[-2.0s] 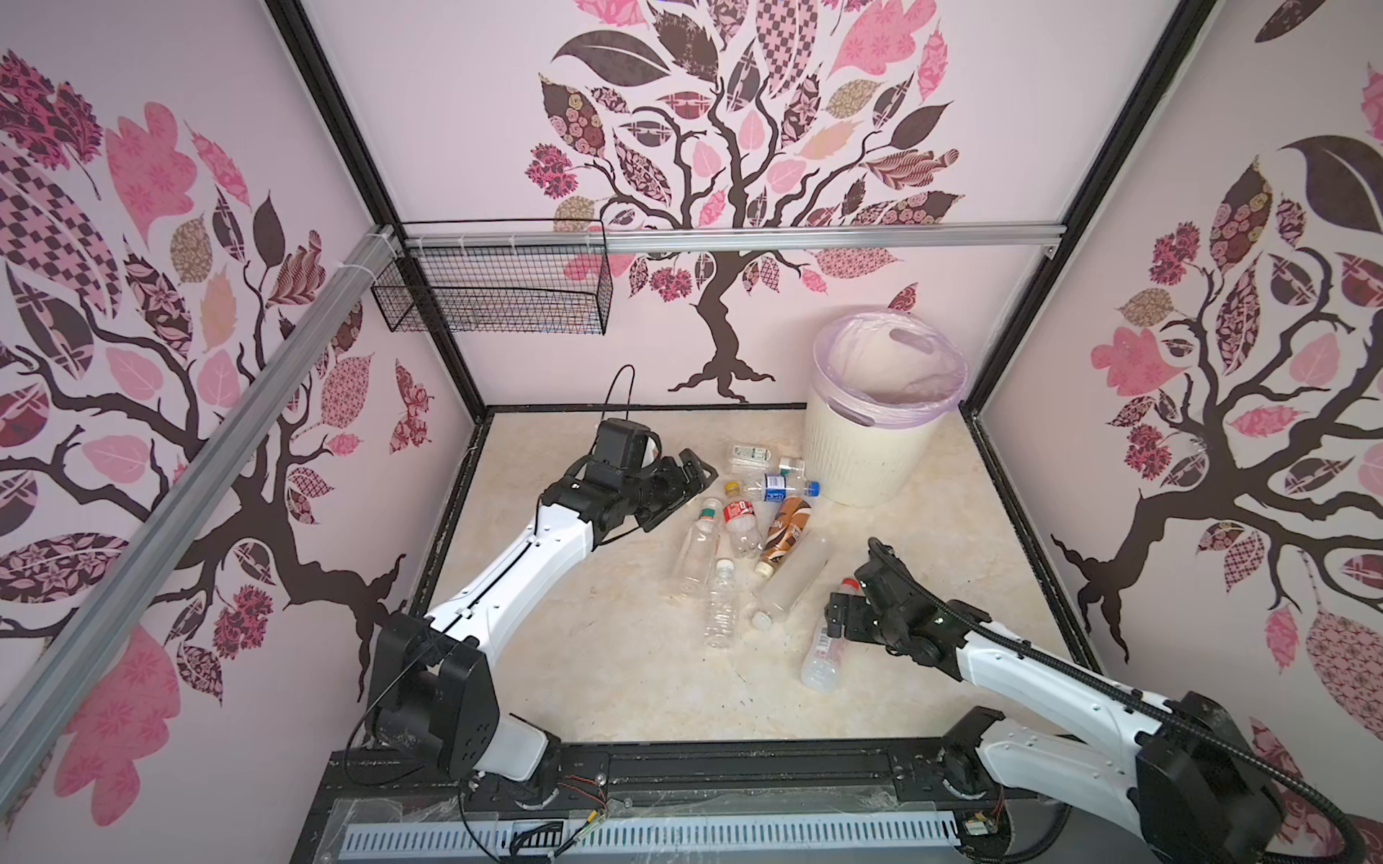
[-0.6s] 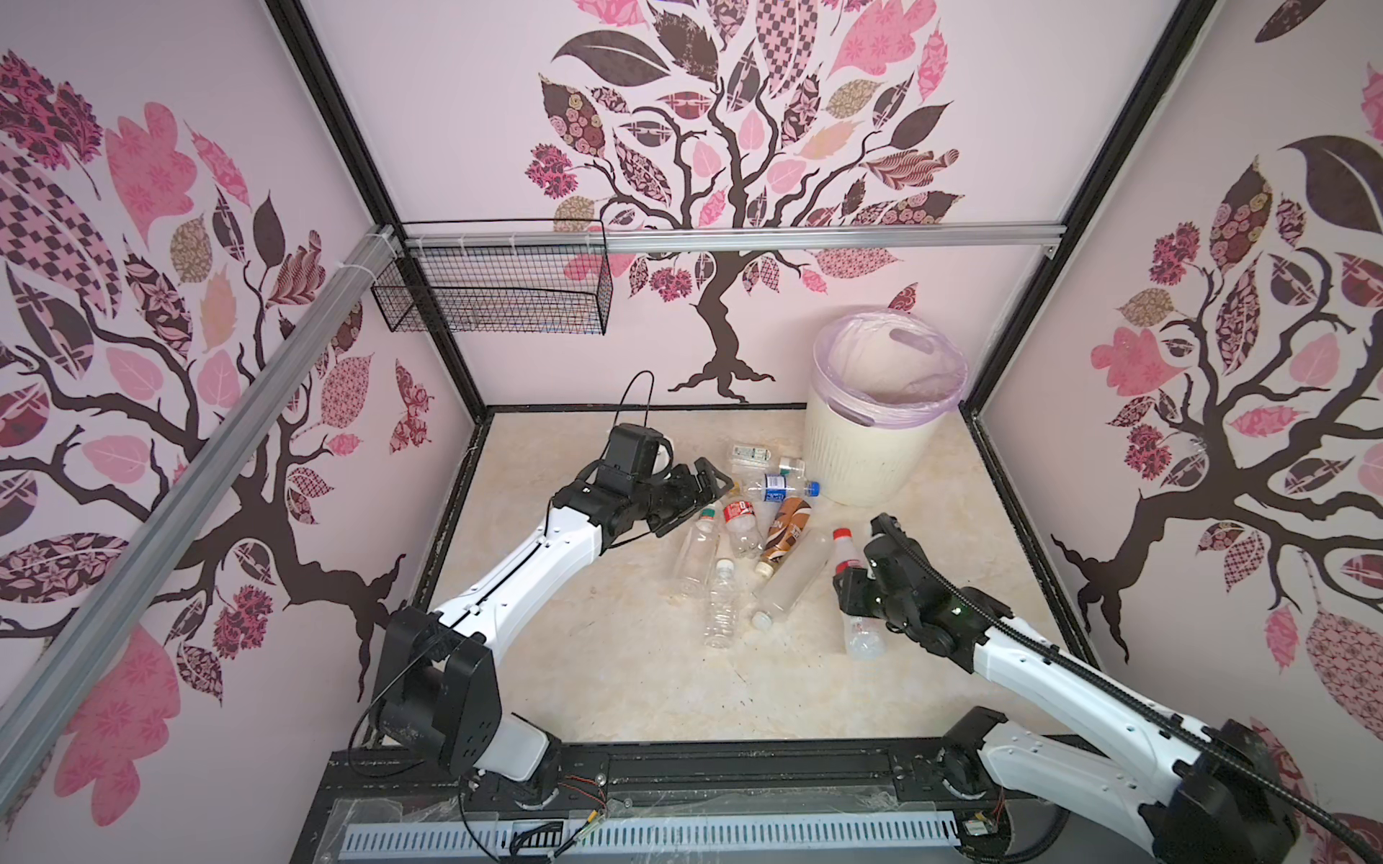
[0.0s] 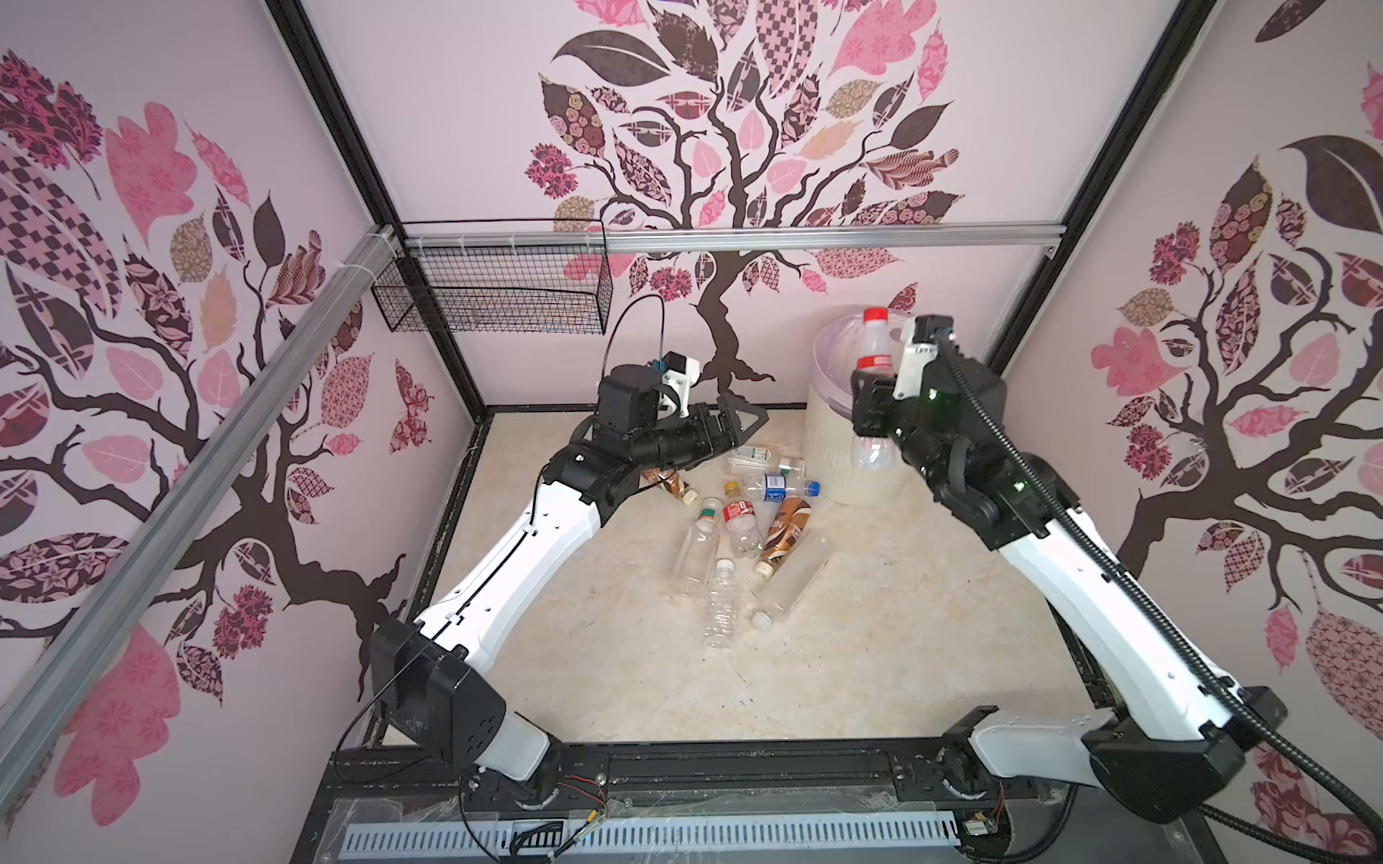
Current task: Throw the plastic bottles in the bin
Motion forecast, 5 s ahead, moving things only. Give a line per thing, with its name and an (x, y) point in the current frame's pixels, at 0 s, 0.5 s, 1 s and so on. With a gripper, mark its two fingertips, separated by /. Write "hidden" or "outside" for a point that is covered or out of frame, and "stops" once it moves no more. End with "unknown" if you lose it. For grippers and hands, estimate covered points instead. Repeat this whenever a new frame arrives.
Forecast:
clear bottle with red cap and label: (873, 391) (1009, 220) (873, 359) hidden hidden hidden hidden hidden hidden hidden hidden
robot's left gripper: (729, 437)/(767, 417) (741, 411)/(778, 397) (737, 425)/(775, 411) (703, 450)/(746, 430) (625, 473)/(666, 442) (624, 479)/(660, 447) (631, 478)/(663, 446) (629, 478)/(655, 450) (635, 472)/(650, 455) (627, 463)/(644, 445) (666, 441)/(688, 425)
robot's right gripper: (857, 373)/(886, 376) (985, 199)/(1024, 210) (876, 301)/(933, 314) (893, 286)/(955, 302) (758, 436)/(811, 430) (741, 487)/(793, 476) (741, 491)/(792, 480) (741, 495)/(792, 484) (745, 504)/(796, 492) (746, 506)/(797, 493) (731, 483)/(780, 469)

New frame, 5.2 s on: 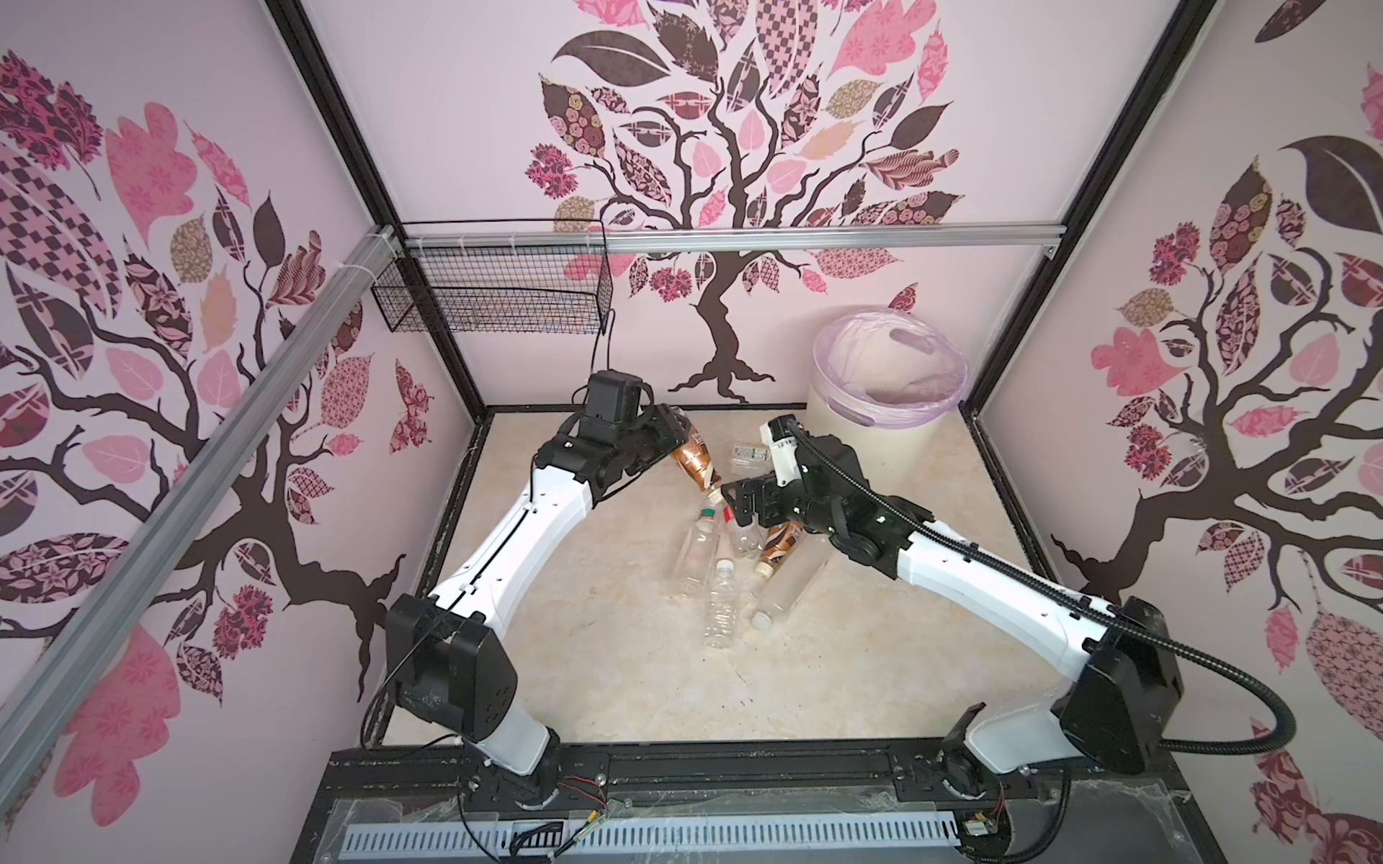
brown coffee bottle: (694, 458) (698, 460) (702, 458) (720, 449) (770, 395) (903, 240) (938, 297) hidden hidden hidden hidden
robot's left gripper: (666, 441)/(688, 424) (673, 450)/(696, 433) (676, 448)/(698, 431) (663, 454)/(701, 427) (663, 431)/(707, 405) (706, 396)/(754, 386) (705, 396)/(756, 390) (696, 406)/(750, 401) (675, 439)/(730, 434) (659, 525)/(713, 522) (661, 555)/(714, 554)
robot's right gripper: (721, 490)/(769, 477) (704, 487)/(742, 478) (702, 489)/(724, 485) (709, 490)/(725, 487) (764, 443)/(781, 442) (902, 288)/(929, 286) (864, 317)/(925, 320) (895, 280)/(966, 289) (807, 371)/(870, 365) (792, 461)/(848, 453) (777, 524)/(828, 516)

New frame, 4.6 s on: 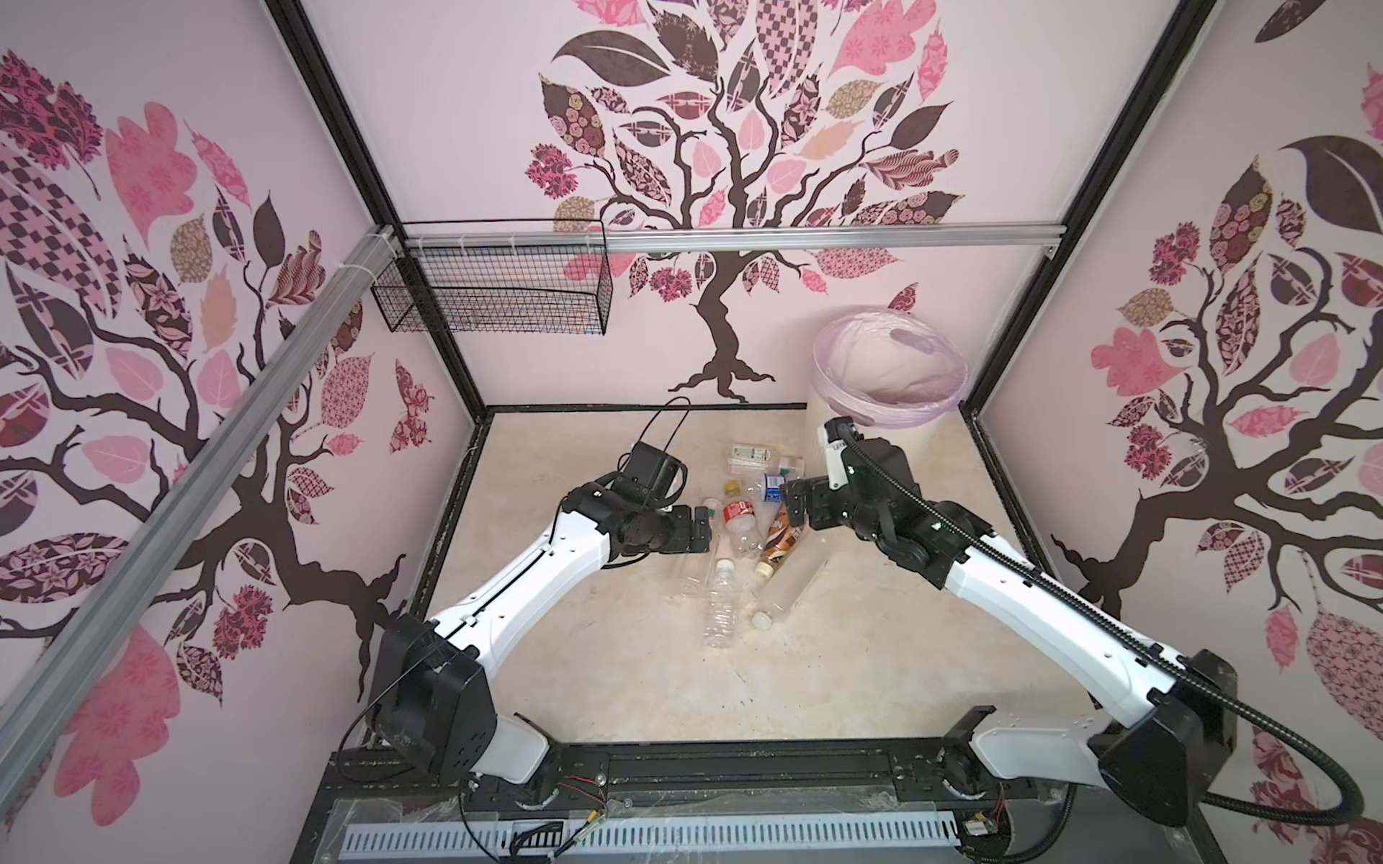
clear bottle with green neck band: (696, 546) (696, 546) (696, 546) (696, 546) (696, 546) hidden (728, 460) (766, 482) (777, 485) (801, 456) (861, 388)
robot's left gripper: (657, 540)/(710, 537) (659, 560)/(711, 560) (658, 568)/(709, 568) (662, 573)/(709, 573) (669, 574)/(702, 573) (668, 561)/(698, 560) (694, 509)/(724, 508) (749, 518)/(779, 524) (758, 519)/(791, 528) (739, 512)/(792, 527) (743, 434)/(804, 457)
robot's right gripper: (782, 488)/(836, 479) (777, 527)/(827, 518) (773, 528)/(822, 520) (772, 527)/(821, 520) (775, 532)/(823, 524) (774, 530)/(822, 524) (773, 452)/(817, 455) (759, 424)/(797, 431) (763, 421)/(780, 425) (778, 417)/(797, 420) (850, 314)/(878, 315)

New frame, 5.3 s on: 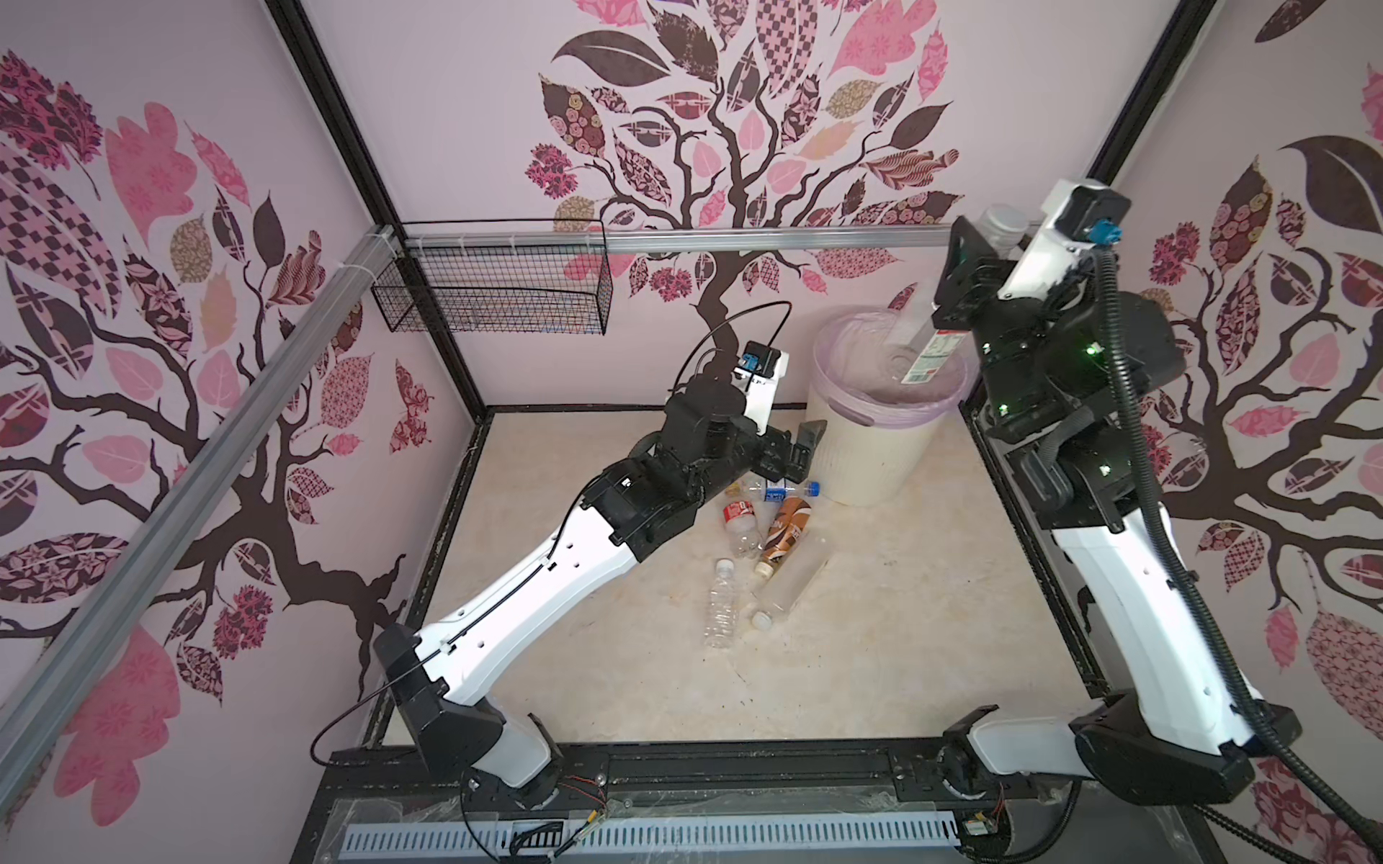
clear bottle with green neck band: (949, 300) (946, 274) (879, 382) hidden hidden hidden hidden hidden hidden hidden hidden
clear ribbed water bottle: (722, 603) (722, 603) (722, 603) (722, 603) (722, 603) hidden hidden hidden (733, 575) (735, 559) (738, 541)
robot's left gripper: (761, 399)/(824, 426) (763, 405)/(823, 434) (736, 441)/(794, 463) (714, 482)/(771, 495) (680, 583)/(733, 586) (686, 625)/(740, 624) (689, 633)/(732, 633) (697, 630)/(726, 630) (703, 602)/(731, 603) (717, 568)/(744, 571) (723, 561)/(750, 564)
robot's right gripper: (959, 220)/(997, 223) (887, 228)/(951, 232) (895, 233)/(966, 243) (872, 332)/(936, 340) (802, 460)/(859, 456) (796, 538)/(848, 532) (791, 555)/(840, 547) (783, 562)/(829, 555) (774, 559)/(818, 555) (756, 513)/(791, 520) (736, 483)/(757, 491)

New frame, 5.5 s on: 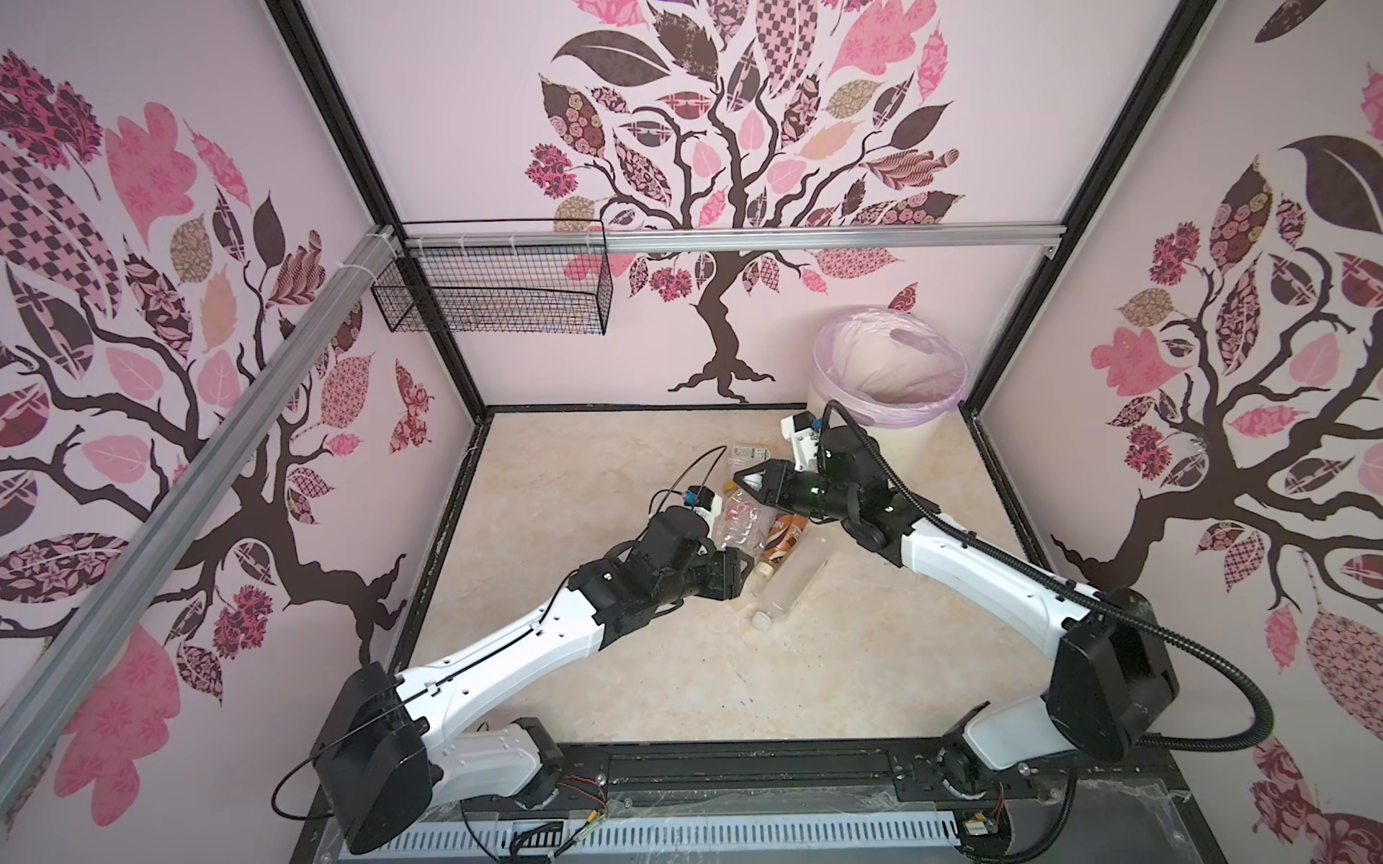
clear ribbed water bottle: (741, 525) (763, 494) (856, 386) (968, 257) hidden hidden hidden hidden hidden hidden hidden
robot's left gripper: (721, 560)/(753, 564) (706, 552)/(758, 561) (745, 452)/(802, 468) (769, 426)/(826, 445) (753, 426)/(809, 442) (747, 449)/(802, 462) (733, 499)/(785, 511) (736, 562)/(787, 580) (737, 595)/(787, 616) (747, 594)/(793, 614) (754, 598)/(791, 614)
robot's right gripper: (736, 476)/(748, 481) (760, 454)/(772, 458) (841, 322)/(860, 326) (1029, 167)/(1060, 176) (874, 280)/(934, 294) (901, 259)/(965, 277) (873, 385)/(931, 398) (856, 514)/(908, 526) (846, 555)/(893, 571) (839, 569)/(882, 588) (844, 561)/(884, 582)

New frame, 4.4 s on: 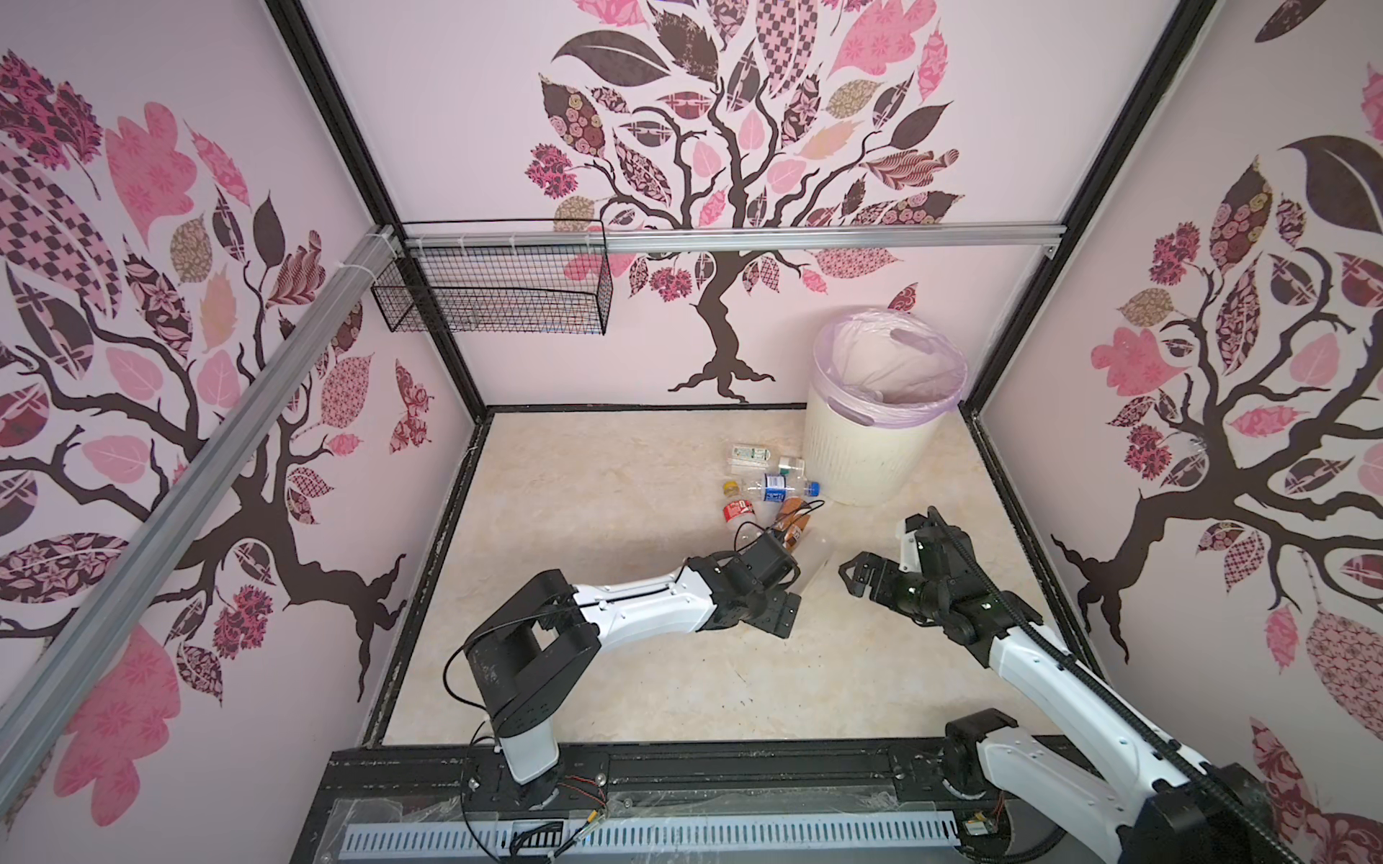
frosted square bottle: (791, 579) (791, 579) (794, 575) (799, 565) (806, 543) (804, 537) (802, 522) (828, 466) (934, 312) (975, 235) hidden
robot's left gripper: (744, 595)/(791, 615) (753, 597)/(792, 614) (764, 597)/(793, 609) (763, 596)/(791, 608) (773, 576)/(802, 588) (771, 571)/(800, 582) (766, 559)/(800, 572) (745, 515)/(800, 540) (775, 432)/(838, 463) (772, 412)/(834, 444) (758, 426)/(818, 453)
robot's right gripper: (839, 570)/(883, 588) (844, 562)/(885, 583) (844, 561)/(884, 581) (839, 556)/(876, 579) (826, 526)/(856, 552) (803, 514)/(825, 535) (802, 501)/(815, 515) (817, 442)/(835, 453) (968, 258)/(996, 271) (947, 226)/(986, 240) (893, 292)/(952, 308)

